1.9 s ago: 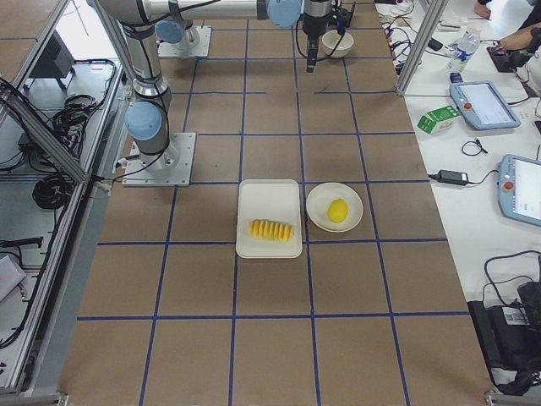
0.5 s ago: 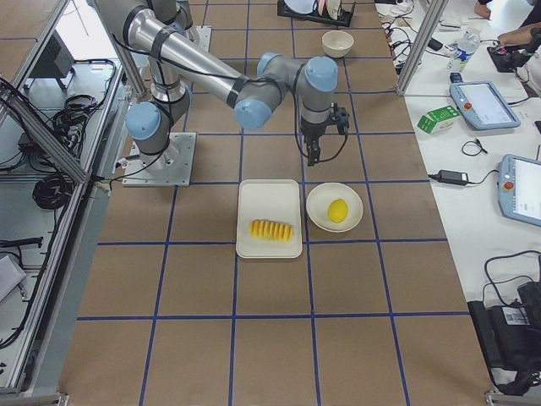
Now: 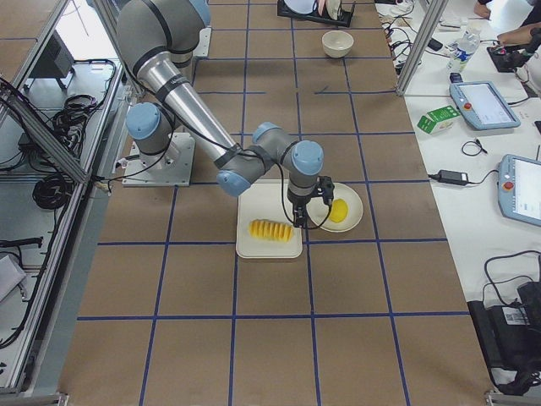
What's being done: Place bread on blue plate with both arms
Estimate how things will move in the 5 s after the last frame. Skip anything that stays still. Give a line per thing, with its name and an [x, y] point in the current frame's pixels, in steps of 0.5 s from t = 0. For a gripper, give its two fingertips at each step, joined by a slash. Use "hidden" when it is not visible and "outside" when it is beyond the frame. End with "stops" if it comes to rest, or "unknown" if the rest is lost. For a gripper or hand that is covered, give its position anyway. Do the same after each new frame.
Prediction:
ridged yellow bread: [270, 230] [270, 230] [270, 230] [272, 230] [273, 230] [275, 230] [277, 225] [279, 215] [282, 201] [286, 186] [287, 171]
robot's right gripper: [296, 200]/[298, 223] [281, 217]/[282, 240] [275, 223]/[274, 246] [274, 226]/[274, 244] [276, 233]/[276, 237] [278, 232]/[278, 236] [282, 226]/[282, 229] [287, 211]/[287, 214] [289, 192]/[289, 195] [289, 187]/[289, 190] [291, 174]/[291, 176]

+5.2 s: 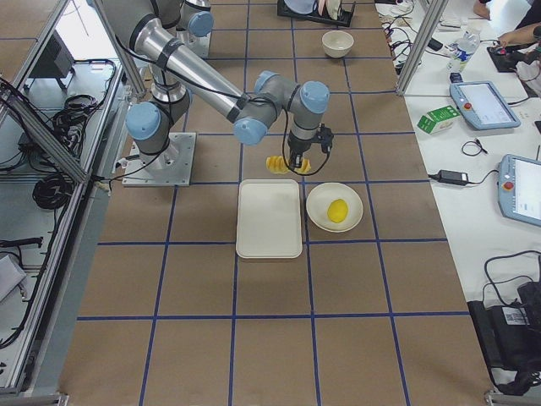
ridged yellow bread: [287, 165] [289, 158] [290, 151] [292, 143] [295, 133] [298, 124] [298, 123] [298, 121] [300, 116] [305, 105] [309, 94]
blue plate: [300, 3] [300, 3] [300, 3] [297, 3] [290, 3] [284, 3] hidden hidden hidden hidden [300, 89]
robot's left gripper: outside outside outside outside outside outside [275, 9]/[275, 9] [281, 30]/[281, 30] [282, 57]/[282, 57] [287, 69]/[287, 69] [289, 68]/[294, 69]
robot's right gripper: [291, 166]/[291, 169] [292, 157]/[292, 160] [294, 149]/[294, 152] [296, 143]/[296, 146] [299, 135]/[299, 137] [301, 126]/[301, 128] [301, 122]/[301, 124] [301, 122]/[301, 124] [304, 118]/[304, 121] [309, 99]/[309, 101] [311, 93]/[311, 95]

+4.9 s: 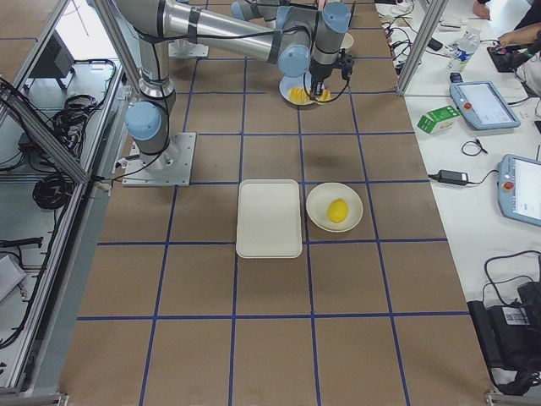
ridged yellow bread: [309, 95] [307, 87] [304, 80] [302, 83] [301, 87] [303, 92] stops
robot's left gripper: [288, 70]/[292, 70] [293, 47]/[304, 49] outside/[292, 5] outside outside outside outside stops
robot's right gripper: [312, 95]/[312, 97] [309, 81]/[309, 83] [305, 80]/[305, 82] [300, 83]/[299, 85] [305, 75]/[305, 88] [307, 71]/[307, 87] [317, 65]/[319, 81] [316, 53]/[320, 70] [305, 55]/[307, 73] [306, 55]/[308, 72] [308, 53]/[310, 70]

